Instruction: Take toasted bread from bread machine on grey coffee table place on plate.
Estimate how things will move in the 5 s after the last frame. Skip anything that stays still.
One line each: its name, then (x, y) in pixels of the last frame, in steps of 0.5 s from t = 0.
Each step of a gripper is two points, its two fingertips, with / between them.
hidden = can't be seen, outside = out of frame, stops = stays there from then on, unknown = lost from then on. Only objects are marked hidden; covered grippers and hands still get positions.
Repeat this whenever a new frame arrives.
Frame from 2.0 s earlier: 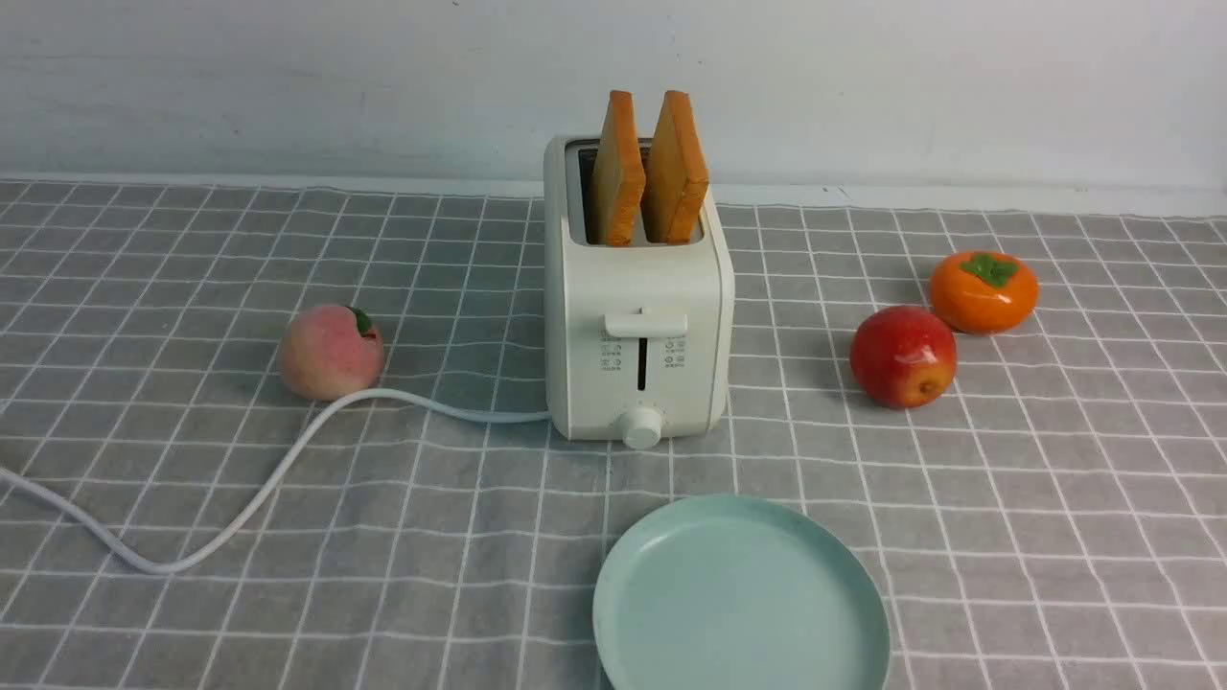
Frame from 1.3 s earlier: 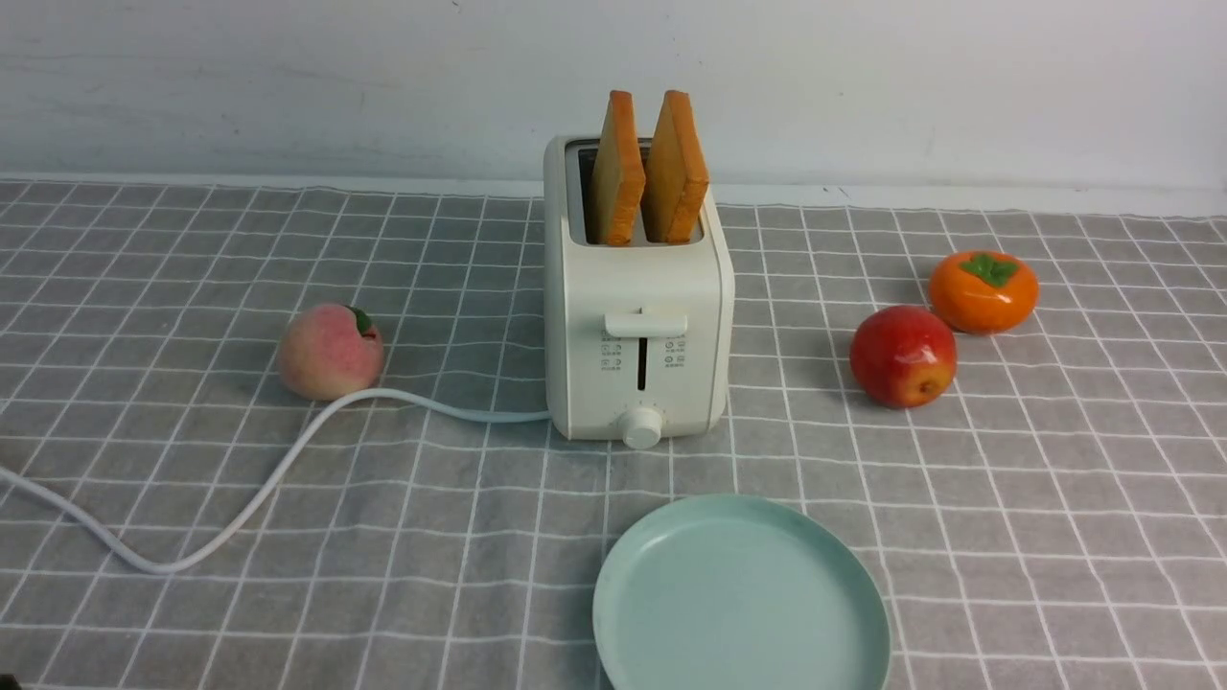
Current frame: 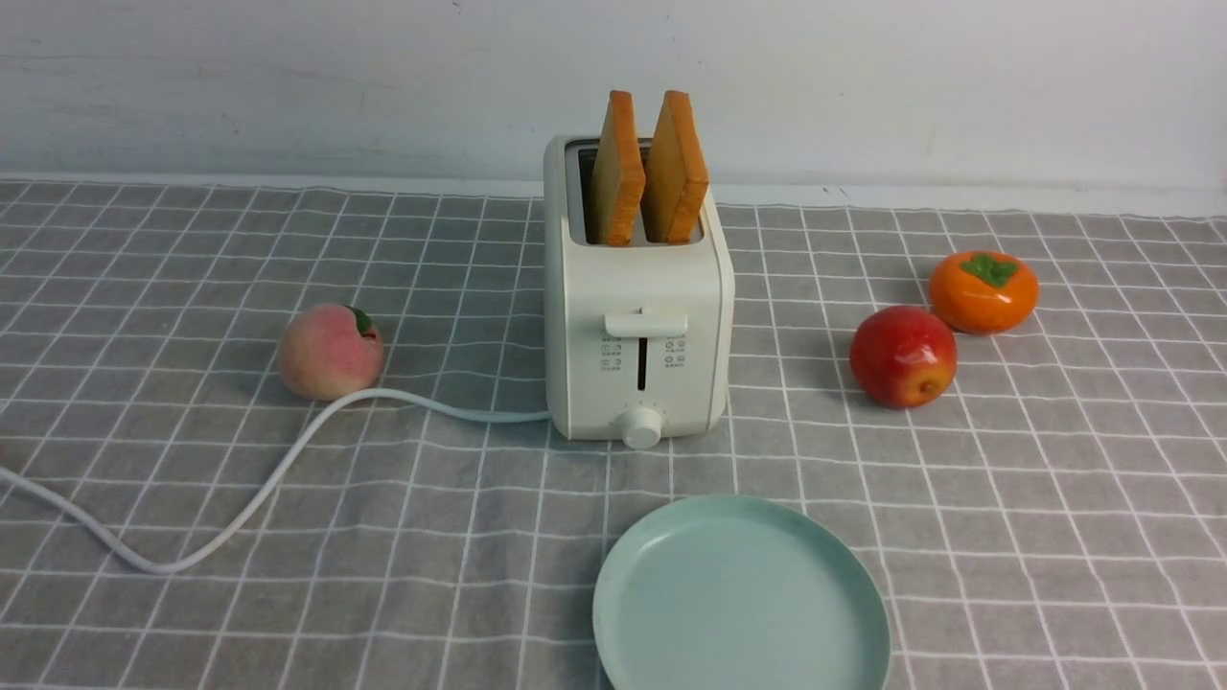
toasted bread slice: (675, 192) (675, 192) (675, 192) (675, 192) (676, 192) (693, 158) (734, 73) (824, 251) (661, 454) (681, 571) (706, 608)
robot's left gripper: outside outside (179, 522)/(225, 504) (205, 506)/(252, 497) (205, 512)/(252, 503) (206, 513)/(253, 504) (205, 532)/(252, 524) (206, 530)/(253, 522) (215, 513)/(261, 502) (217, 513)/(263, 502) (217, 405)/(265, 400)
robot's right gripper: outside outside (1087, 356)/(1124, 369) (771, 173)/(804, 181) (680, 151)/(724, 162) (683, 156)/(688, 158) outside (864, 159)/(870, 160) (723, 385)/(726, 387) (757, 535)/(765, 540) (792, 526)/(842, 528)

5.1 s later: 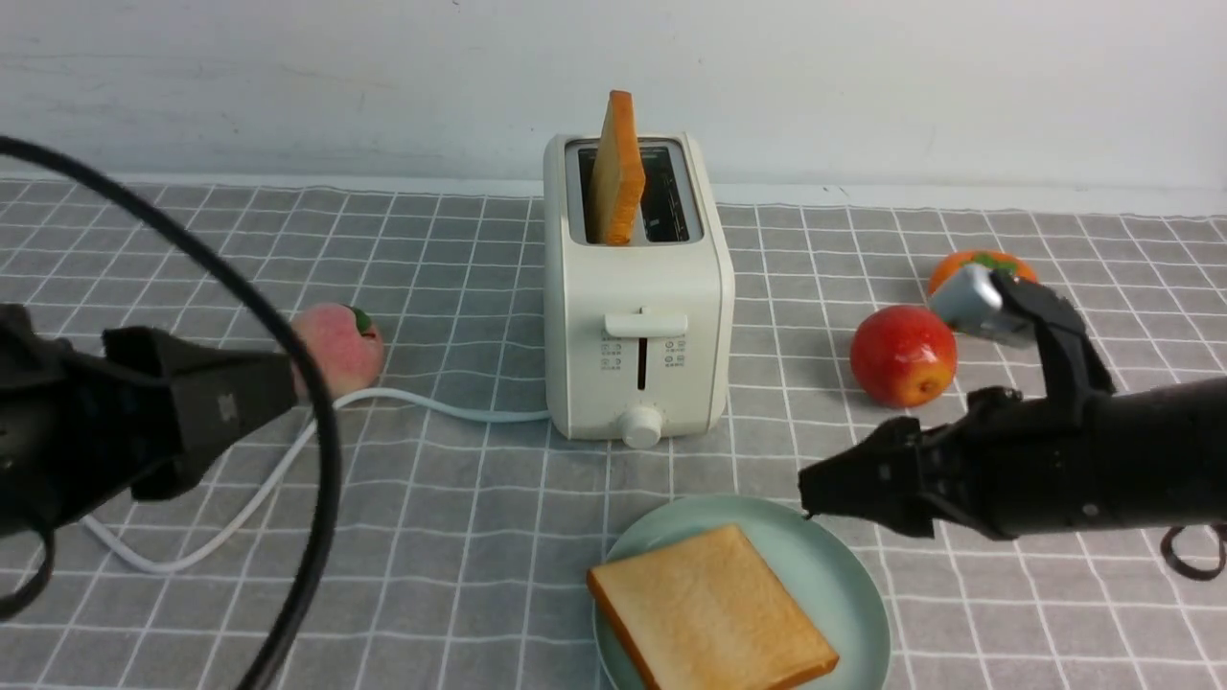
toasted bread slice: (617, 192) (617, 192) (617, 192) (617, 192) (617, 192) (617, 192) (658, 288) (709, 407) (743, 505) (749, 570) (753, 611)
robot's left gripper: (237, 393)/(292, 385) (355, 239)/(450, 229) (579, 150)/(672, 159) (599, 138)/(673, 153) (596, 139)/(631, 142) (597, 177)/(673, 181) (578, 131)/(591, 132) outside (728, 579)/(743, 577) (723, 584)/(758, 579) (577, 435)/(693, 453)
robot's right gripper: (799, 499)/(854, 497) (922, 391)/(998, 386) (944, 431)/(1020, 422) (944, 457)/(1019, 446) (946, 498)/(1018, 483) (947, 516)/(1019, 499) (949, 520)/(1019, 502) (954, 515)/(1015, 498) (955, 511)/(1014, 495) (956, 522)/(1014, 505) (974, 543)/(1005, 538)

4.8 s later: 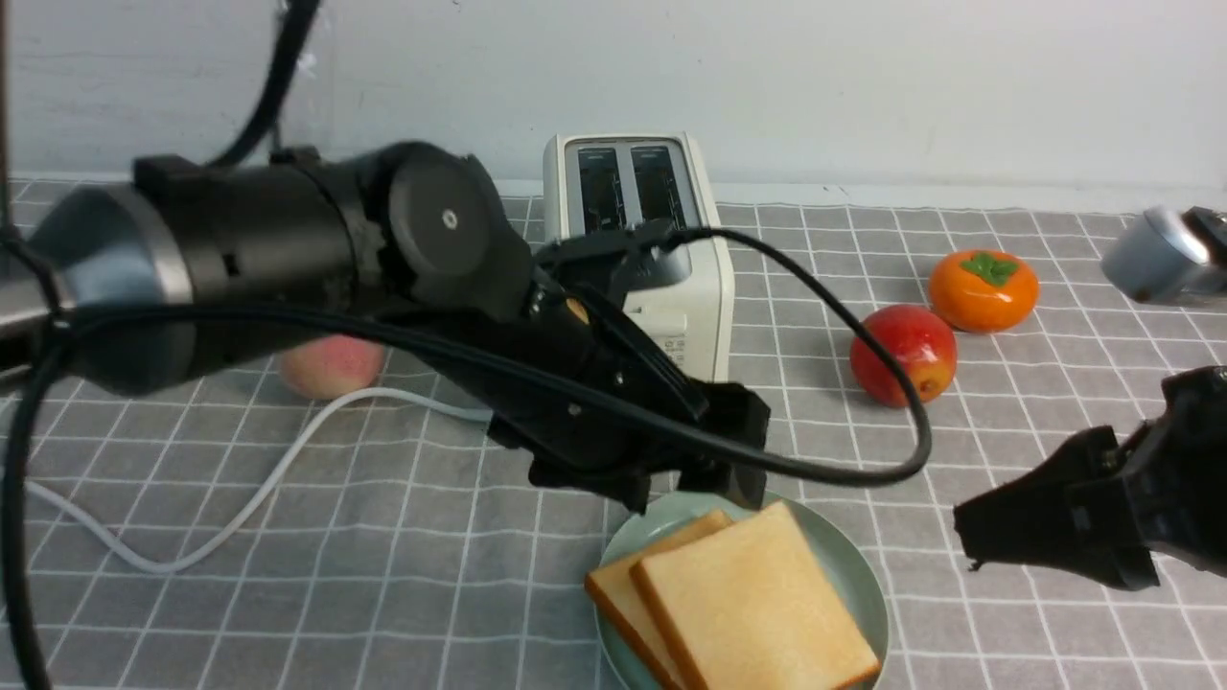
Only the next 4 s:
robot's left gripper: (660, 497)/(761, 498) (485, 460)/(566, 471) outside outside (189, 670)/(189, 670) (72, 630)/(72, 631) outside outside outside
robot's right gripper: (958, 533)/(1012, 517) (993, 521)/(993, 521) (1217, 586)/(1217, 586) outside outside outside outside outside outside

